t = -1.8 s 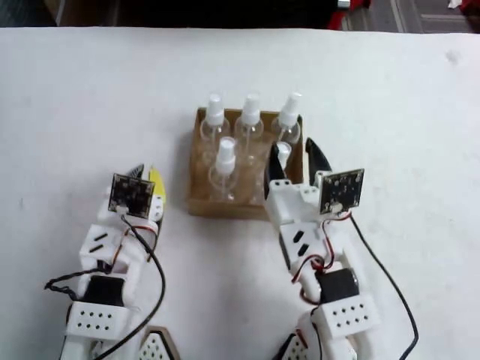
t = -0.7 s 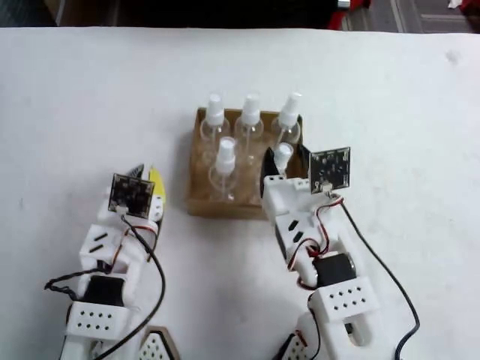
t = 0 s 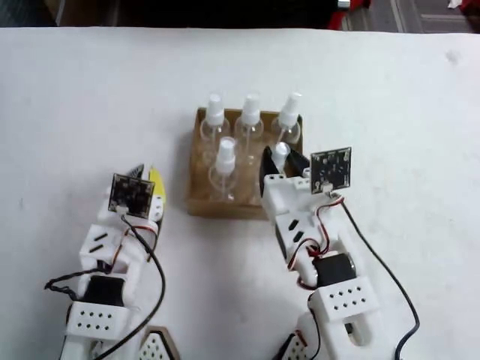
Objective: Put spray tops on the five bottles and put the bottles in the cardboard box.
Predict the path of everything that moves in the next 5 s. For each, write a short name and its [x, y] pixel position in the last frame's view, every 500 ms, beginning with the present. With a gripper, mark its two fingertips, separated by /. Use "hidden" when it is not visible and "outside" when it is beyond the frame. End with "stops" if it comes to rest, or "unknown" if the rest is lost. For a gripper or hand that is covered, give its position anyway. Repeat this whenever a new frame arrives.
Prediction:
left gripper: [143, 164]/[152, 166] [143, 164]/[152, 166] [143, 164]/[152, 166] [143, 164]/[152, 166] [143, 164]/[152, 166] [143, 164]/[152, 166] [143, 164]/[152, 165] [143, 164]/[149, 166] [133, 164]/[137, 166] [122, 161]/[126, 163] [110, 158]/[115, 159]
right gripper: [267, 146]/[286, 146] [266, 146]/[285, 145] [265, 146]/[284, 144] [266, 148]/[288, 140] [267, 147]/[296, 136] [272, 138]/[303, 130] [284, 124]/[319, 117] [357, 180]/[366, 179] [355, 234]/[364, 232] [353, 227]/[361, 227] [351, 220]/[357, 221]

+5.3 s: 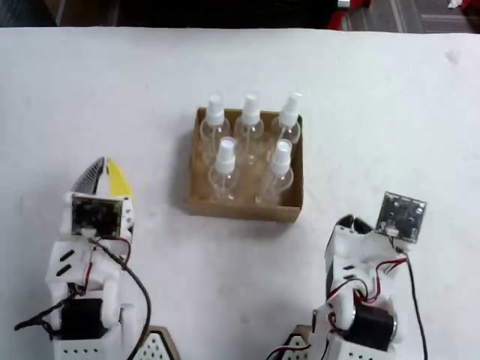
left gripper: [103, 157]/[109, 157] [122, 201]/[127, 202] [126, 223]/[131, 223] [129, 228]/[133, 229] stops
right gripper: [350, 215]/[355, 218] [348, 241]/[353, 242] [347, 247]/[352, 248] [347, 247]/[352, 249] [343, 247]/[348, 248] [339, 246]/[344, 247] [335, 245]/[341, 245] stops

